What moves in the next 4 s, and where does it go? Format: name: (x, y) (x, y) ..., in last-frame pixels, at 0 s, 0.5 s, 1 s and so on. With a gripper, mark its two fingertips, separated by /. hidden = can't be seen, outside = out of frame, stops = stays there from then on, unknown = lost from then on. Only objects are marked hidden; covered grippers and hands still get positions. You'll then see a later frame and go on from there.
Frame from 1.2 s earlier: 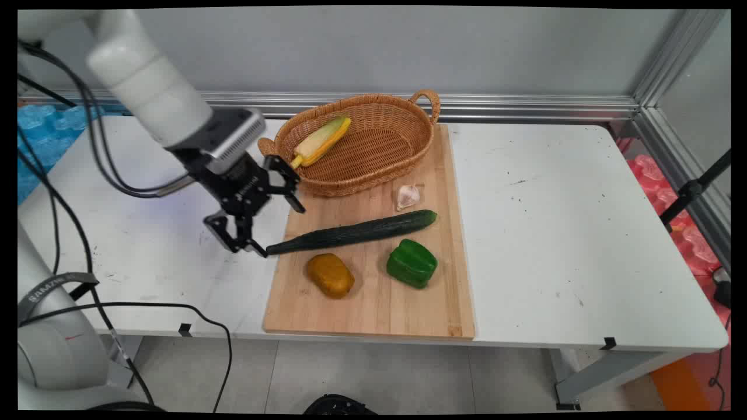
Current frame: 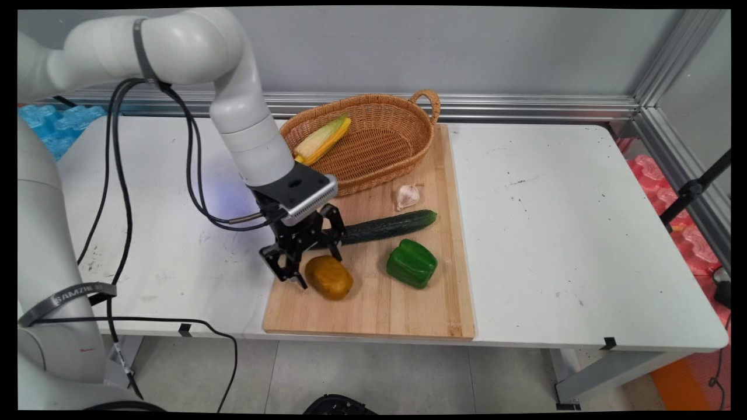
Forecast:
brown potato: (329, 275) (325, 250) (320, 224) (318, 197) (337, 141) (353, 108) (363, 95) (373, 114) (377, 126)
robot gripper: (305, 287)/(340, 260) (304, 260)/(333, 234) (304, 234)/(325, 208) (305, 205)/(319, 181) (330, 149)/(333, 130) (350, 116)/(348, 101) (363, 102)/(357, 89) (374, 122)/(368, 108) (382, 138)/(371, 118)

